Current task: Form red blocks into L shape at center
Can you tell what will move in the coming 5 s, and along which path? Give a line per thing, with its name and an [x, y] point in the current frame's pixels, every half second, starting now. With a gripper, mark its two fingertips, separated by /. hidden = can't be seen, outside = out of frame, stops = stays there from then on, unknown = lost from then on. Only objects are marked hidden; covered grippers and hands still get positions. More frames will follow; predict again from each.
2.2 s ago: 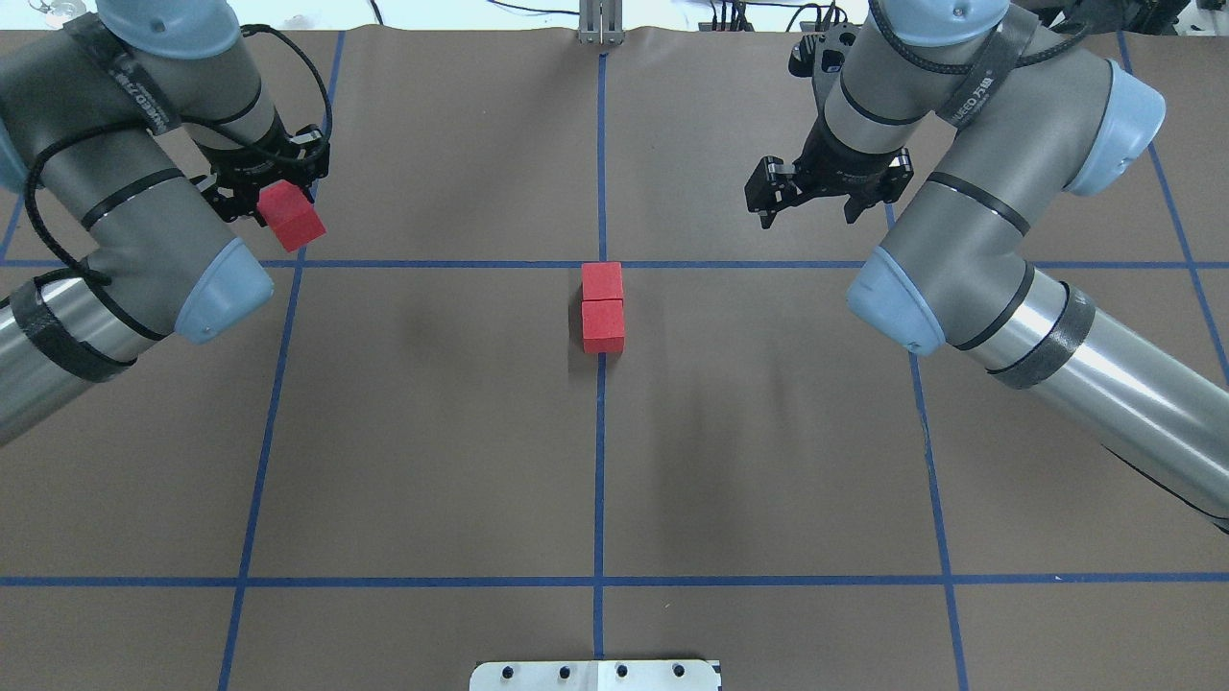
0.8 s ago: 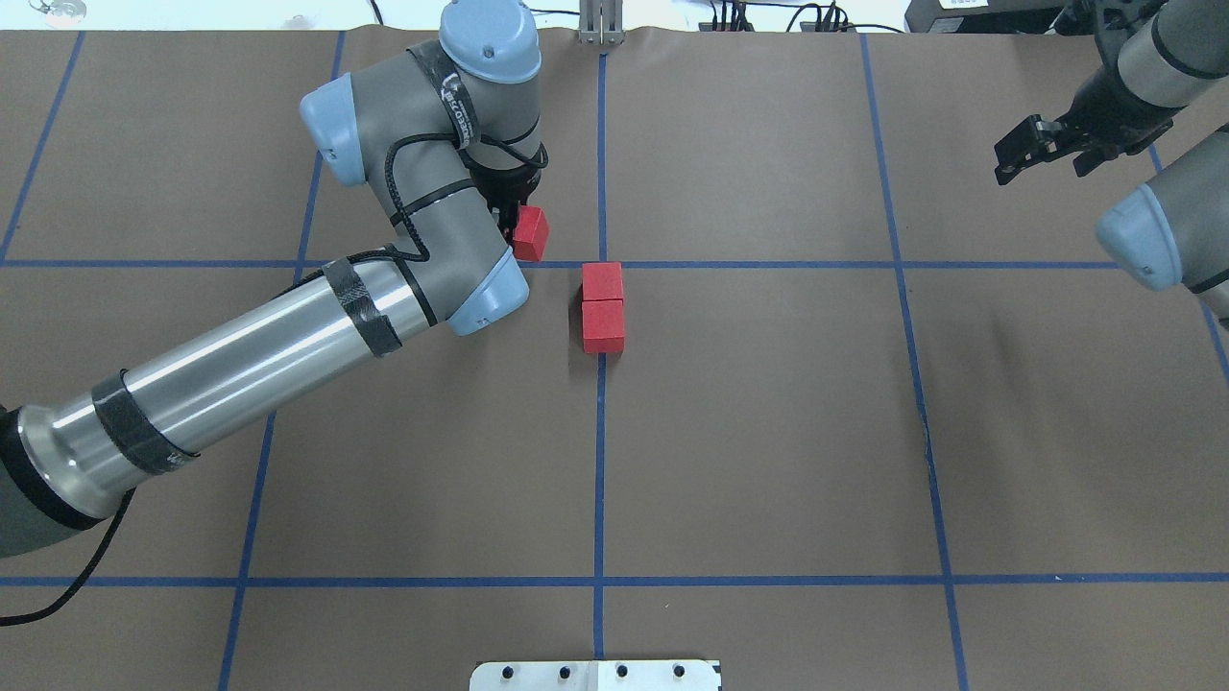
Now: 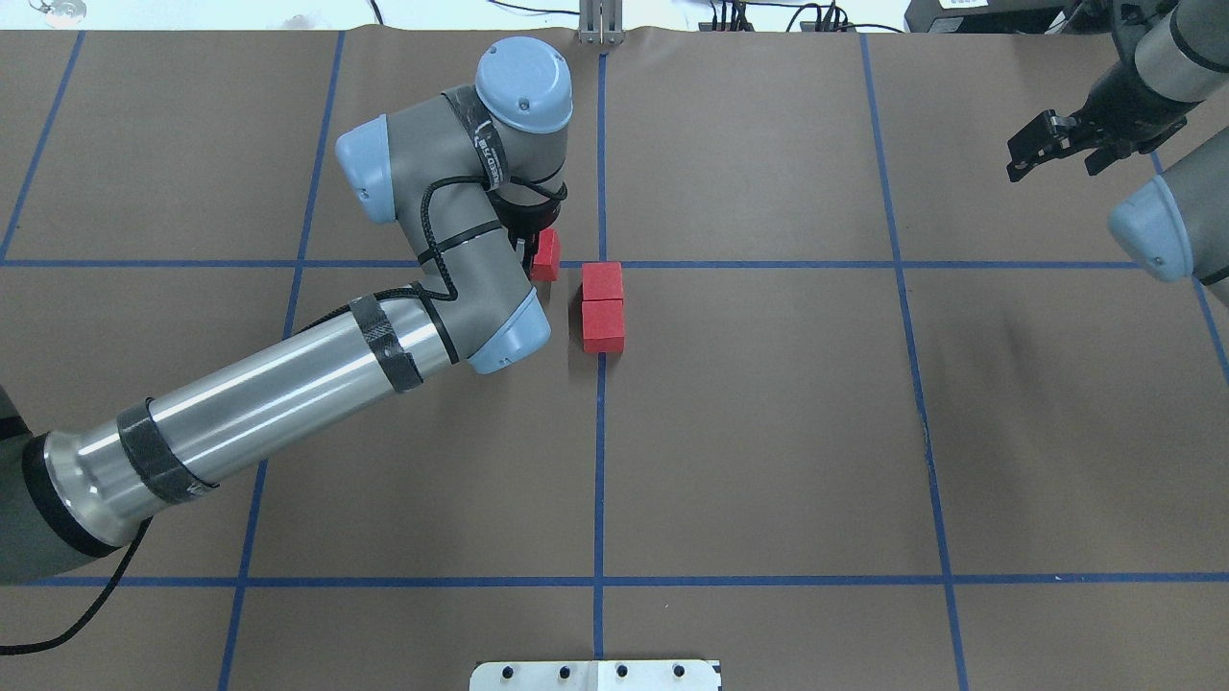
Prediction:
red block: [536, 255] [545, 271] [551, 273] [556, 279] [556, 283] stops
robot's left gripper: [524, 278]/[531, 244] [532, 289]/[536, 254] [540, 289]/[543, 254] [544, 296]/[547, 260] [542, 297]/[545, 263] [545, 302]/[548, 267] stops

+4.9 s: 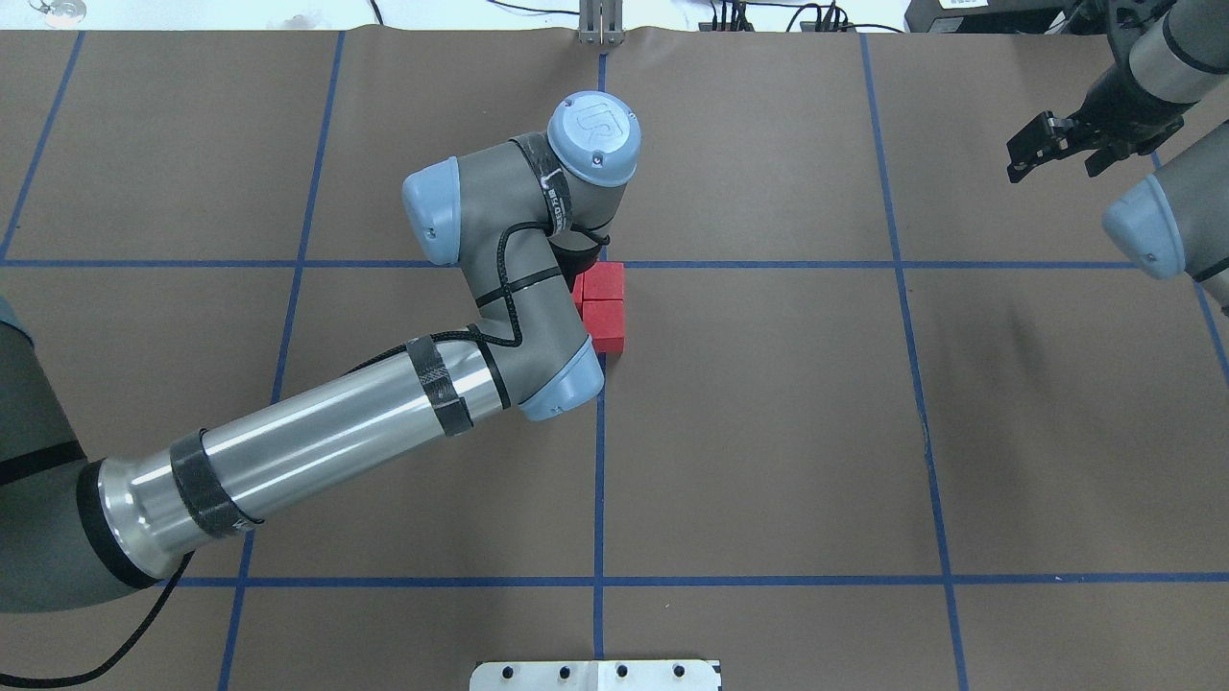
robot's left gripper: [551, 309]/[555, 274] [550, 319]/[557, 257] [545, 317]/[553, 255] [512, 287]/[535, 221] [351, 226]/[395, 166] [105, 184]/[178, 147] outside outside outside outside outside
robot's right gripper: [1013, 176]/[1086, 170] [1013, 176]/[1086, 170] [1013, 177]/[1086, 170] [1012, 174]/[1085, 167] [1018, 166]/[1089, 157] [1067, 164]/[1139, 159] [1098, 162]/[1171, 163] [1131, 159]/[1203, 165] [1205, 180]/outside outside outside

